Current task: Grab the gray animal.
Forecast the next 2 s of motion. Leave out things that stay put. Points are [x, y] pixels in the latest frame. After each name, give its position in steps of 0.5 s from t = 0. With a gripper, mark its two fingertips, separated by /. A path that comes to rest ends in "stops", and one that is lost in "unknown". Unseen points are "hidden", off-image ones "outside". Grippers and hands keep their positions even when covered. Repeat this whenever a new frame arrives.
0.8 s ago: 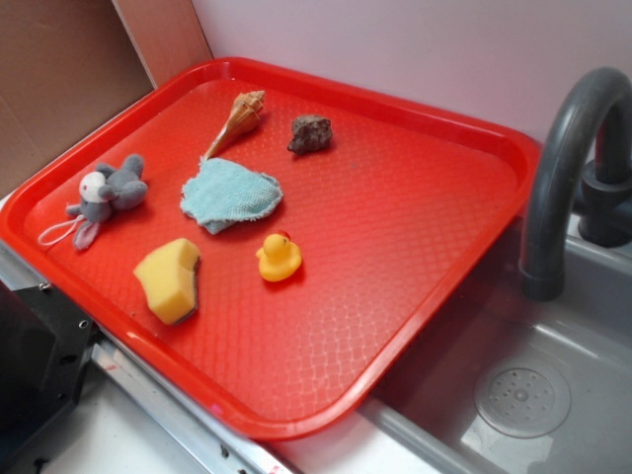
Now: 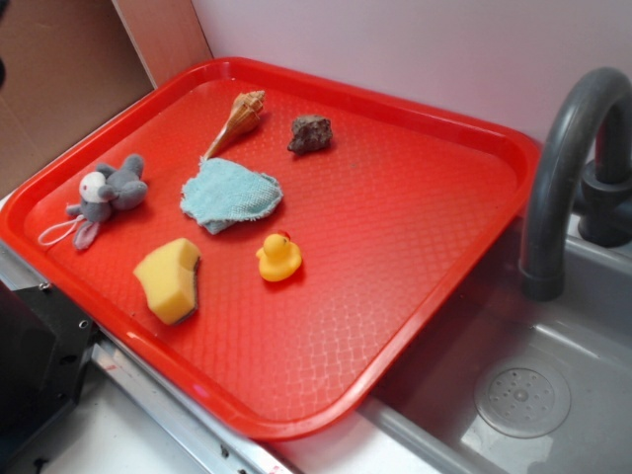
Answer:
black robot gripper: outside outside [73, 180]/[37, 122] [114, 221]/[85, 165] [131, 240]/[109, 191]

